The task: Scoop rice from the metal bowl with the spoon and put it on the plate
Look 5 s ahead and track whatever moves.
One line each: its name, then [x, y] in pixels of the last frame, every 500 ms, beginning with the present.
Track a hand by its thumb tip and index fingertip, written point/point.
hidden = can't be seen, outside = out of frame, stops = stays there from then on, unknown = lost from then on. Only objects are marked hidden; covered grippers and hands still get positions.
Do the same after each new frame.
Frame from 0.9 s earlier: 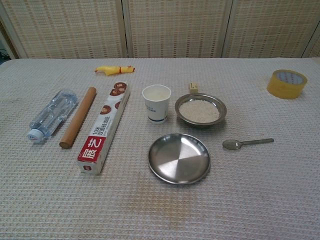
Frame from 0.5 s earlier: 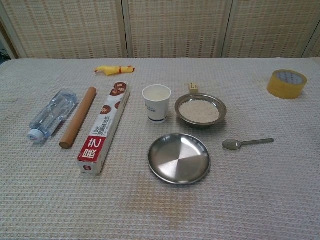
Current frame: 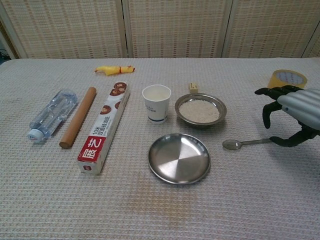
translucent plastic spoon: [246, 143] [246, 143] [246, 143] [246, 144] [246, 144] [245, 141] [245, 137] [258, 119] [248, 86] [219, 99] [209, 106]
five-fingered robot hand: [271, 139]/[267, 127] [254, 148]/[251, 139] [251, 146]/[249, 139] [250, 146]/[249, 140] [250, 146]/[249, 140] [250, 144]/[249, 138] [250, 140]/[249, 134] [263, 121]/[262, 115] [255, 87]/[254, 81] [227, 98]/[224, 93] [216, 106]/[214, 101]

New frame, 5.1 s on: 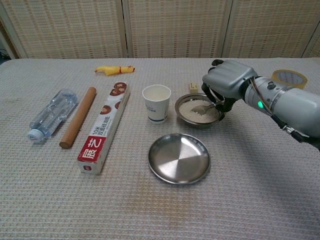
translucent plastic spoon: [210, 106] [219, 104] [220, 101] [195, 76] [175, 79] [163, 84] [162, 90] [176, 83] [190, 133] [180, 160] [176, 160]
five-fingered robot hand: [217, 107]/[215, 102] [224, 106]/[223, 101] [224, 103]/[223, 98] [199, 78]/[199, 73] [179, 82]/[178, 76] [170, 82]/[168, 77] [168, 89]/[165, 84] [185, 83]/[183, 77] [198, 135]/[195, 128] [191, 160]/[185, 148] [203, 155]/[184, 119]

